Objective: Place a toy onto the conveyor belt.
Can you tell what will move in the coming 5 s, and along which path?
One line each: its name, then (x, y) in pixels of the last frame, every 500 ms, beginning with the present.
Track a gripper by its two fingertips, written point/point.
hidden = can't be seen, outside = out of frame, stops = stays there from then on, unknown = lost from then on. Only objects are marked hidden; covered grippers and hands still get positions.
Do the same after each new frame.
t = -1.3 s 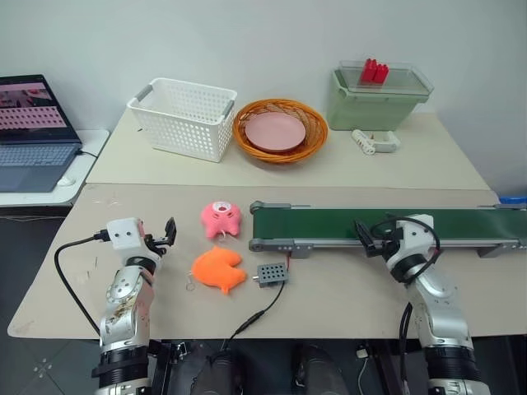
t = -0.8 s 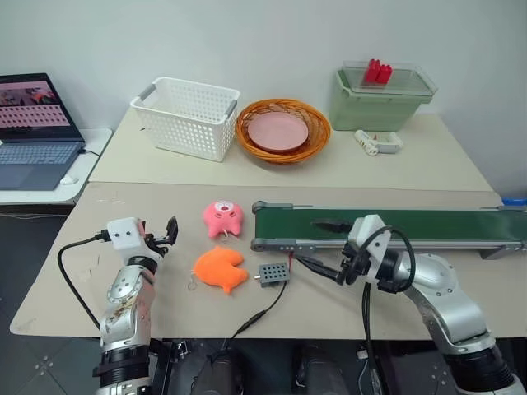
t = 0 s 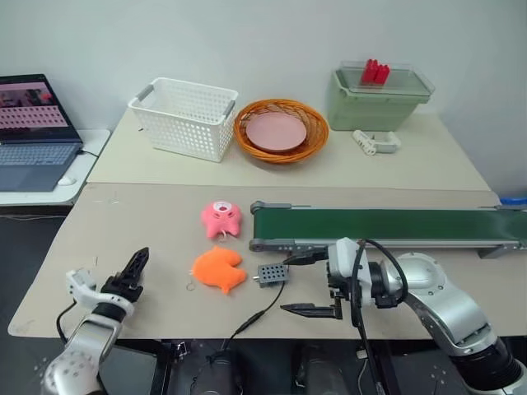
orange plush fish toy: (219, 268) (223, 268) (234, 258) (240, 257) (240, 254) (230, 254) (234, 240) (264, 219) (266, 198) (293, 198) (297, 214)
left gripper: (147, 248)/(145, 253) (189, 261)/(186, 267) (226, 252)/(221, 259) (233, 250)/(228, 257) (233, 251)/(228, 258) (222, 253)/(217, 260) (225, 241)/(222, 247) (258, 220)/(251, 220) (261, 200)/(254, 196) (285, 204)/(286, 198) (284, 220)/(287, 212)
right gripper: (280, 307)/(282, 263) (280, 304)/(283, 260) (282, 295)/(288, 253) (285, 293)/(291, 251) (284, 291)/(291, 249) (286, 287)/(293, 246) (286, 281)/(294, 242) (287, 278)/(296, 240) (289, 275)/(301, 238) (293, 273)/(306, 237) (293, 272)/(306, 236)

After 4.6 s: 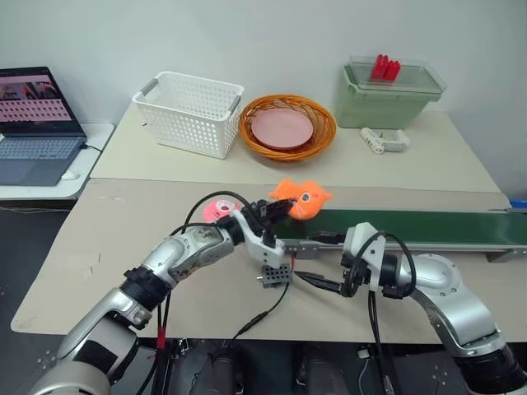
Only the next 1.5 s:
orange plush fish toy: (301, 199) (296, 217) (338, 218) (379, 219)
left gripper: (291, 207)/(295, 200) (282, 223)/(285, 215) (245, 211)/(231, 207) (208, 199)/(178, 200)
right gripper: (293, 272)/(306, 237) (293, 272)/(306, 236) (296, 262)/(312, 228) (298, 252)/(318, 219)

